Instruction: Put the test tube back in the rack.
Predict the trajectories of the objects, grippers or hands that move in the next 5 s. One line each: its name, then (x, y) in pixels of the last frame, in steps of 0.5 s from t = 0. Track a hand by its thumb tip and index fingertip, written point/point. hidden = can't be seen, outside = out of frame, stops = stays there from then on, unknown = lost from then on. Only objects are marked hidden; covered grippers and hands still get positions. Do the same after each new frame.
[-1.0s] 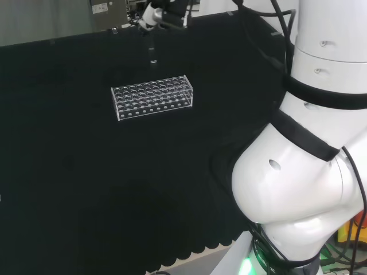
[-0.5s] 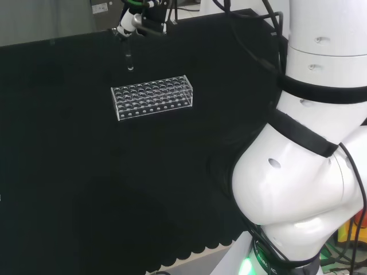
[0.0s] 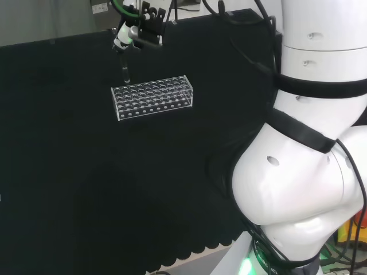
clear glass test tube: (124, 62) (122, 68) (121, 74) (124, 78) (126, 80) (126, 82) (125, 85) (126, 88) (126, 92) (127, 96) (126, 97)
black and white robot hand: (118, 50)/(123, 49) (115, 56)/(120, 55) (114, 62)/(120, 61) (118, 66)/(124, 65) (120, 68)/(125, 66) (120, 70)/(125, 69) (119, 74)/(124, 72) (120, 78)/(125, 75) (120, 82)/(125, 80) (120, 87)/(126, 84) (120, 89)/(125, 85)

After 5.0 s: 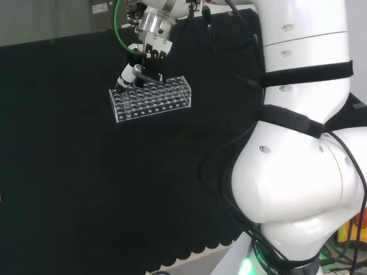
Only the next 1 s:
black and white robot hand: (120, 89)/(125, 85) (118, 85)/(128, 84) (116, 66)/(128, 68)

